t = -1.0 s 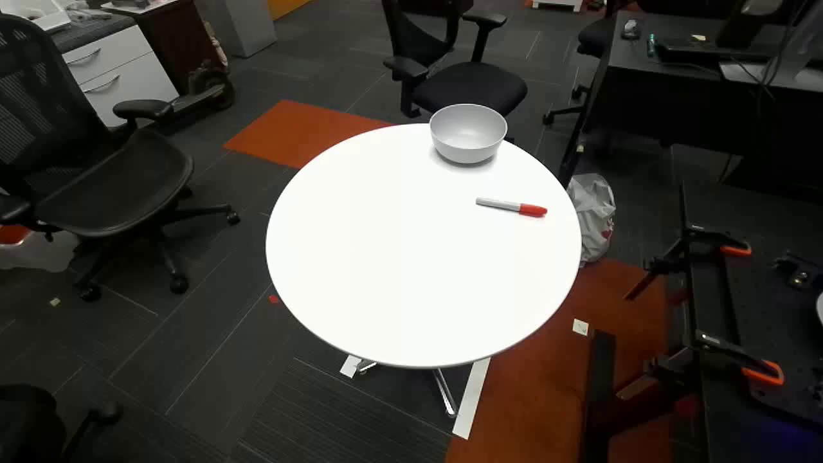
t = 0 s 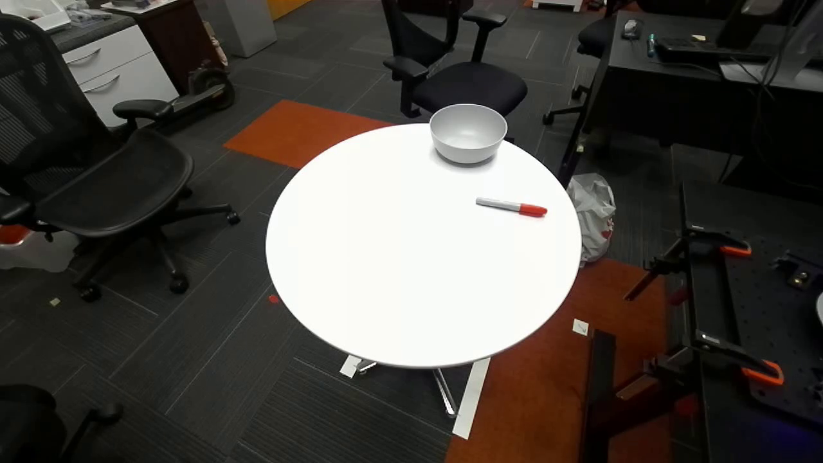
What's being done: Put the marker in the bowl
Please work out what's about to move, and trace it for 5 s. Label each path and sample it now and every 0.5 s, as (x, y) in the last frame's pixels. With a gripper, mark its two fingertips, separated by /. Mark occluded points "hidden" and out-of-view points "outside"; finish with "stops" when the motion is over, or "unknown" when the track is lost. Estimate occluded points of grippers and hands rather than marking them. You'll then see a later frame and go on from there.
gripper: (715, 5)/(727, 41) (706, 10)/(714, 47) (644, 49)/(642, 87) (606, 103)/(609, 141) (563, 138)/(567, 175) (539, 156)/(536, 189) (532, 163)/(527, 194) (521, 168)/(515, 198) (521, 169)/(515, 199) (513, 170)/(507, 200) (511, 180)/(504, 209)

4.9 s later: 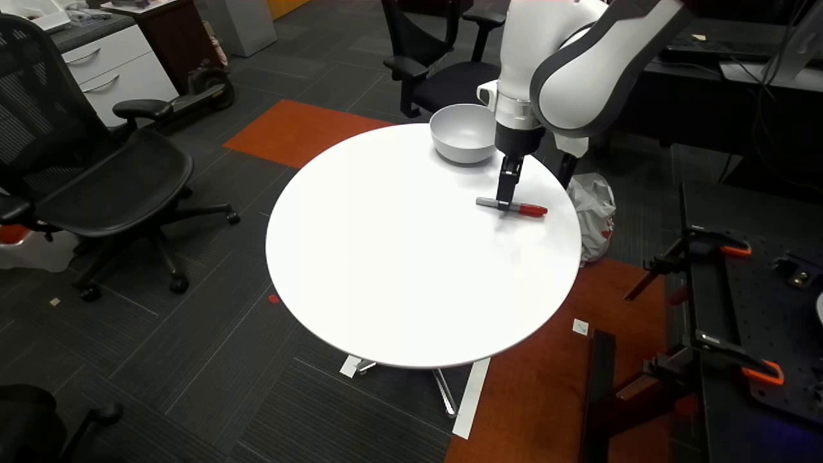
marker with red cap: (512, 207) (512, 207) (514, 201) (502, 193) (491, 163) (480, 122) (470, 80) (468, 87) (467, 110) (465, 132) (463, 140)
gripper: (511, 178)/(504, 207) (506, 191)/(502, 212) (500, 196)/(499, 202) (490, 197)/(489, 203) (471, 143)/(470, 149) (464, 71)/(461, 76) (457, 56)/(453, 60) (459, 82)/(455, 85) (460, 103)/(456, 106) (464, 114)/(455, 120) (469, 107)/(449, 119)

